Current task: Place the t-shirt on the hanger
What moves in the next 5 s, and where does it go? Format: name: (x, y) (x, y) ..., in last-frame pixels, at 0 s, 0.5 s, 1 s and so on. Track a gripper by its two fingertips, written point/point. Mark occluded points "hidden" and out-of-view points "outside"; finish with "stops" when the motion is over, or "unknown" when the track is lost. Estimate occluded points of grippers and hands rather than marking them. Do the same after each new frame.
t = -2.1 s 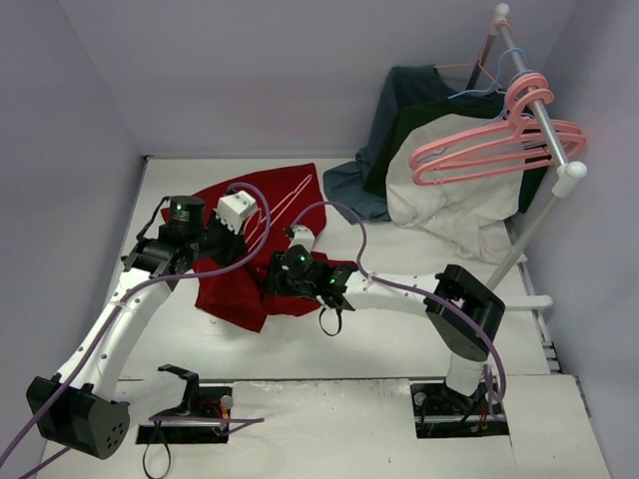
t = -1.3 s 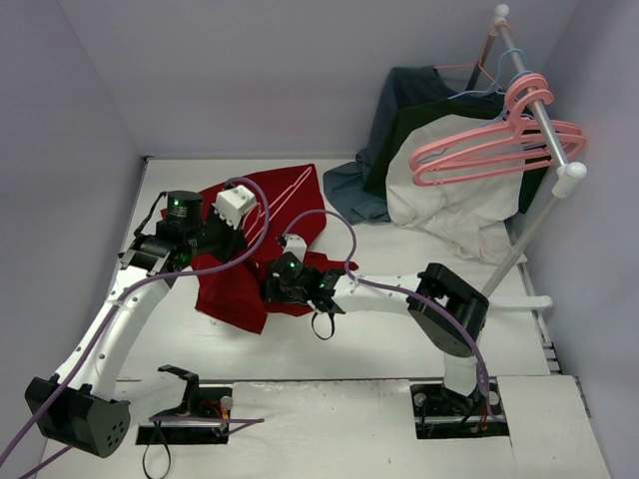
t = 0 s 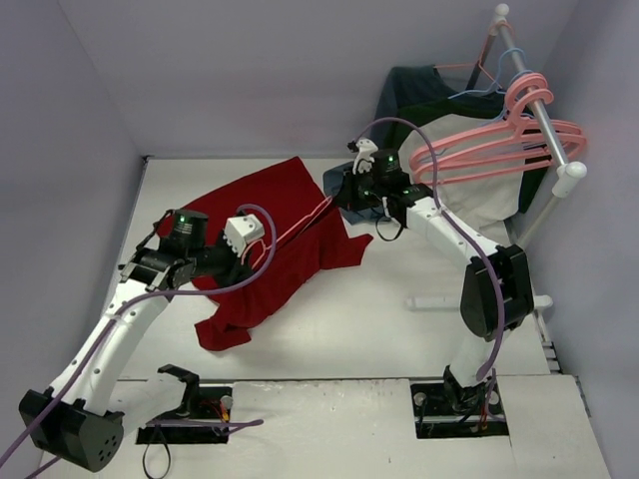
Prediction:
red t-shirt: (268, 244) (269, 242) (270, 239) (270, 246) (275, 250) (275, 252) (275, 251) (275, 250) (276, 231) (279, 199) (297, 152)
thin pink hanger: (280, 241) (286, 243) (286, 230) (288, 265) (292, 259) (296, 259) (299, 259) (299, 259) (297, 216) (294, 151) (304, 90)
left gripper: (241, 279)/(247, 274) (251, 275)/(257, 270) (245, 259)/(251, 254) (259, 280)/(265, 275) (259, 271)/(264, 266) (265, 269)/(270, 264) (267, 268)/(272, 263) (268, 268)/(272, 263) (228, 221)/(247, 220) (166, 146)/(205, 157) (109, 128)/(178, 151)
right gripper: (333, 203)/(335, 197) (340, 188)/(343, 182) (318, 184)/(321, 178) (303, 221)/(306, 215) (319, 238)/(331, 235) (363, 225)/(384, 235) (342, 266)/(363, 273) (327, 263)/(348, 267) (327, 230)/(334, 232) (323, 181)/(329, 184) (322, 128)/(327, 133)

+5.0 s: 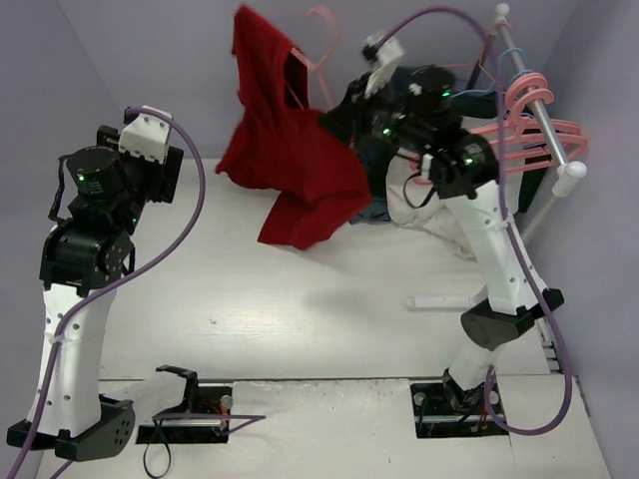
red t-shirt: (295, 145) (333, 256) (368, 254) (390, 253) (370, 265) (362, 272) (362, 265) (364, 266) (376, 267) (400, 263) (392, 263)
thin pink hanger: (303, 82) (329, 208) (416, 177) (447, 179) (375, 206) (346, 216) (346, 203) (362, 207) (413, 215) (475, 212) (471, 195)
left gripper: (107, 127)/(177, 150) (137, 146)/(197, 163) (135, 159)/(186, 168) (133, 170)/(186, 178) (151, 171)/(201, 176) (200, 172)/(245, 166) (280, 171)/(316, 161) (279, 169)/(316, 159) (214, 173)/(258, 160) (165, 184)/(210, 171) (160, 184)/(205, 170)
right gripper: (321, 120)/(326, 125) (342, 237)/(347, 242) (407, 211)/(413, 213) (435, 207)/(441, 209) (377, 227)/(383, 227) (354, 233)/(360, 232) (354, 226)/(360, 224) (369, 229)/(375, 227) (414, 238)/(420, 236) (460, 228)/(466, 227) (441, 199)/(447, 197)

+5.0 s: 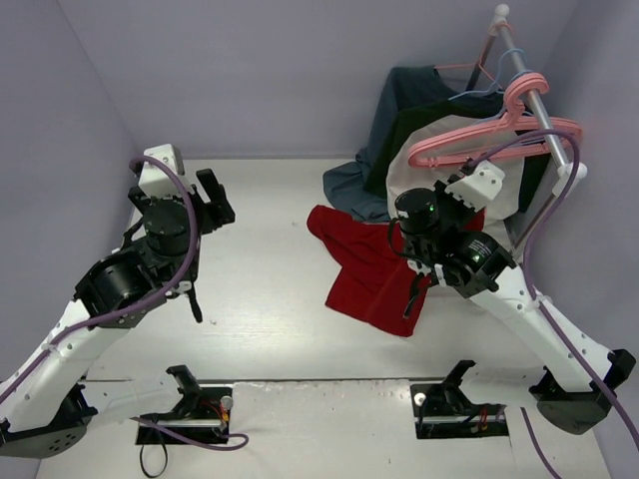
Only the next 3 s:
red t-shirt: (391, 263) (396, 260) (427, 242) (430, 244) stops
thin pink hanger: (471, 194) (484, 182) (529, 174) (518, 169) (513, 172) stops
left gripper: (160, 184)/(205, 170) (139, 187)/(185, 173) (142, 189)/(189, 176) (125, 193)/(175, 182) (116, 196)/(170, 188) (101, 212)/(163, 207) (73, 247)/(145, 244)
right gripper: (439, 197)/(445, 195) (447, 202)/(453, 200) (491, 170)/(497, 168) (483, 165)/(492, 162) (479, 164)/(509, 165) (489, 188)/(546, 195) (513, 244)/(574, 257)

